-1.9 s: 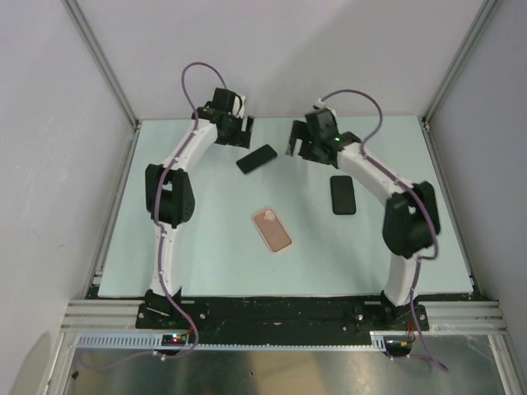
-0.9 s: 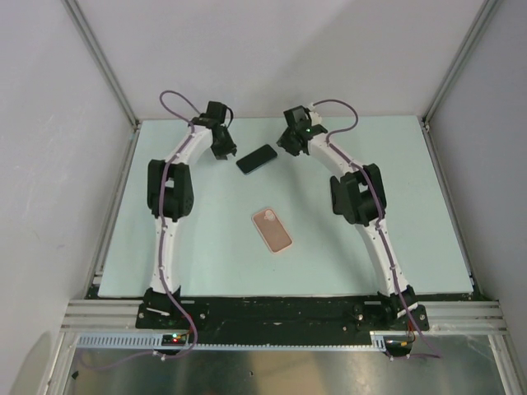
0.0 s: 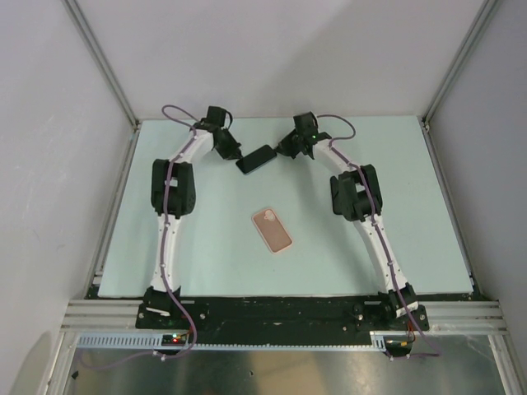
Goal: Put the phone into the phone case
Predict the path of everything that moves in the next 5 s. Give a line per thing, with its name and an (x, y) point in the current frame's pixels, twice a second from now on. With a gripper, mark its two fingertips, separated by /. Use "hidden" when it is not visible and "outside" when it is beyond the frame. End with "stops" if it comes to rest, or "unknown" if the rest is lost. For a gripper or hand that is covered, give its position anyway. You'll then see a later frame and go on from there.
black phone: (257, 160) (267, 178) (286, 186) (296, 199) (303, 212) stops
robot's left gripper: (241, 158)/(242, 157) (255, 177)/(256, 177) (275, 187)/(275, 187) (285, 204)/(286, 203) (286, 203)/(287, 203) (247, 196)/(264, 189) (229, 213)/(249, 205) (225, 212)/(246, 204) (225, 212)/(246, 204) (225, 213)/(246, 205) (226, 220)/(246, 211)
robot's right gripper: (276, 151)/(276, 151) (279, 161)/(279, 161) (286, 164)/(286, 164) (293, 178)/(293, 178) (296, 190)/(297, 190) (293, 174)/(318, 176) (300, 212)/(326, 210) (295, 218)/(321, 213) (293, 219)/(319, 214) (297, 219)/(315, 215) (295, 220)/(314, 217)

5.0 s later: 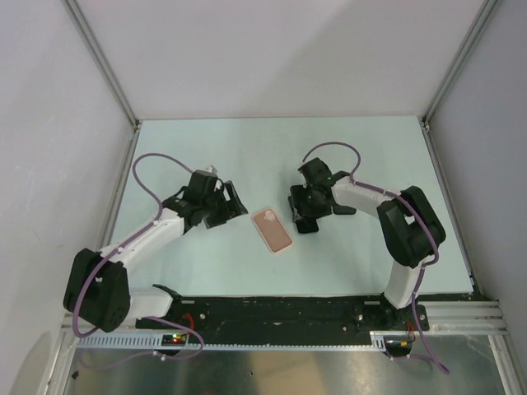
black phone: (303, 213) (293, 217) (286, 220) (278, 223) (278, 227) (276, 228) stops
robot's left gripper: (226, 220)/(246, 211) (230, 223)/(248, 213) (231, 222)/(250, 211) (232, 222)/(250, 211) (232, 222)/(250, 212) (232, 223)/(250, 213) (232, 224)/(250, 213) (233, 225)/(251, 214) (234, 225)/(250, 215) (242, 224)/(252, 218) (254, 223)/(260, 221)
robot's right gripper: (296, 220)/(314, 217) (286, 223)/(303, 222) (280, 224)/(295, 225) (273, 229)/(289, 226) (273, 238)/(290, 230) (272, 237)/(288, 228) (271, 238)/(288, 229) (269, 239)/(287, 230) (265, 238)/(288, 228) (276, 199)/(287, 197) (275, 205)/(280, 204)

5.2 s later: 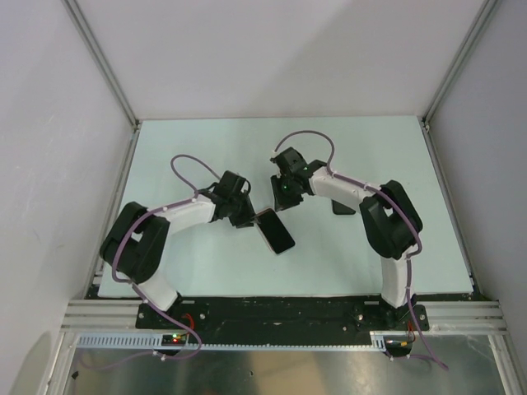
robot's left gripper: (254, 224)/(259, 222) (255, 223)/(259, 221) (255, 223)/(258, 222) (255, 222)/(258, 221) (251, 202)/(255, 201) (260, 190)/(264, 189) (263, 199)/(264, 199) (259, 210)/(259, 210) stops
robot's right gripper: (277, 209)/(282, 208) (276, 213)/(281, 212) (274, 215)/(279, 214) (274, 214)/(278, 213) (274, 206)/(278, 205) (295, 230)/(305, 228) (288, 250)/(291, 249) stops

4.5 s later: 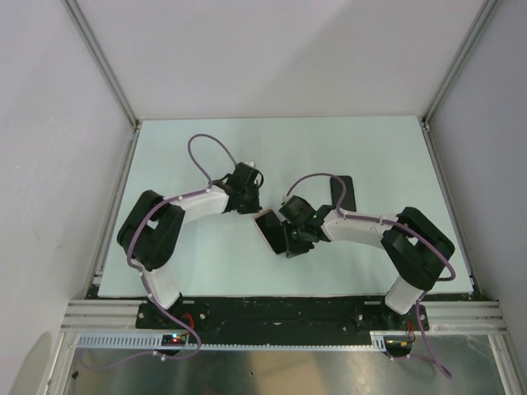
pink phone case: (273, 230) (273, 230) (273, 230) (273, 230) (271, 228) (267, 225) (271, 230) (278, 237) stops
robot's left gripper: (259, 211)/(259, 211) (260, 212)/(260, 212) (260, 212)/(260, 212) (260, 212)/(260, 212) (262, 229)/(262, 229) (245, 206)/(245, 206) (246, 210)/(246, 210) (254, 238)/(254, 238) (247, 232)/(247, 232) (250, 226)/(250, 226) (250, 227)/(250, 227)
robot's right gripper: (288, 254)/(290, 254) (289, 253)/(291, 253) (287, 254)/(290, 253) (285, 252)/(287, 252) (291, 246)/(293, 245) (291, 236)/(293, 236) (290, 233)/(292, 233) (288, 216)/(290, 216) (304, 203)/(311, 204) (306, 241)/(311, 241) (302, 244)/(304, 244)

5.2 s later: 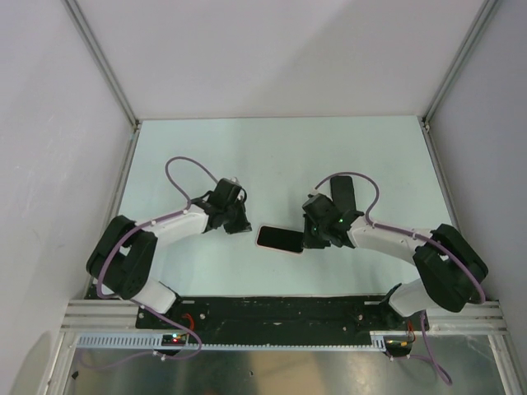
robot's left gripper: (250, 228)/(250, 228) (250, 229)/(250, 229) (250, 228)/(250, 228) (253, 220)/(253, 220) (253, 220)/(253, 220) (253, 220)/(253, 220) (253, 220)/(253, 220) (252, 223)/(252, 223) (244, 217)/(244, 217) (236, 217)/(236, 217) (235, 217)/(235, 217)
robot's right gripper: (302, 245)/(304, 245) (302, 246)/(303, 246) (301, 247)/(304, 246) (304, 219)/(309, 219) (302, 228)/(305, 228) (303, 232)/(305, 232) (303, 233)/(305, 233) (295, 234)/(302, 233) (281, 226)/(296, 219) (270, 226)/(277, 222) (269, 228)/(274, 225)

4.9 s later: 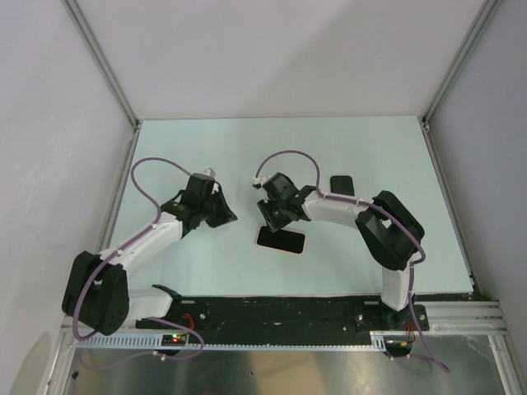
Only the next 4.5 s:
black phone: (281, 239) (281, 239) (281, 239) (281, 240) (281, 240) (291, 223) (307, 198) stops
pink phone case: (281, 239) (281, 239) (281, 239) (281, 240) (281, 240) (291, 224) (307, 198) stops
robot's left gripper: (235, 217)/(235, 217) (235, 218)/(235, 218) (236, 215)/(236, 215) (239, 214)/(239, 214) (238, 212)/(238, 212) (237, 211)/(237, 211) (237, 211)/(237, 211) (237, 211)/(237, 211) (236, 211)/(237, 211) (219, 205)/(242, 196)
robot's right gripper: (269, 229)/(275, 225) (267, 227)/(271, 225) (266, 226)/(286, 214) (276, 250)/(293, 232) (278, 248)/(292, 233) (284, 215)/(303, 209) (300, 198)/(319, 199) (303, 198)/(322, 200) (299, 194)/(325, 197) (296, 180)/(324, 182)

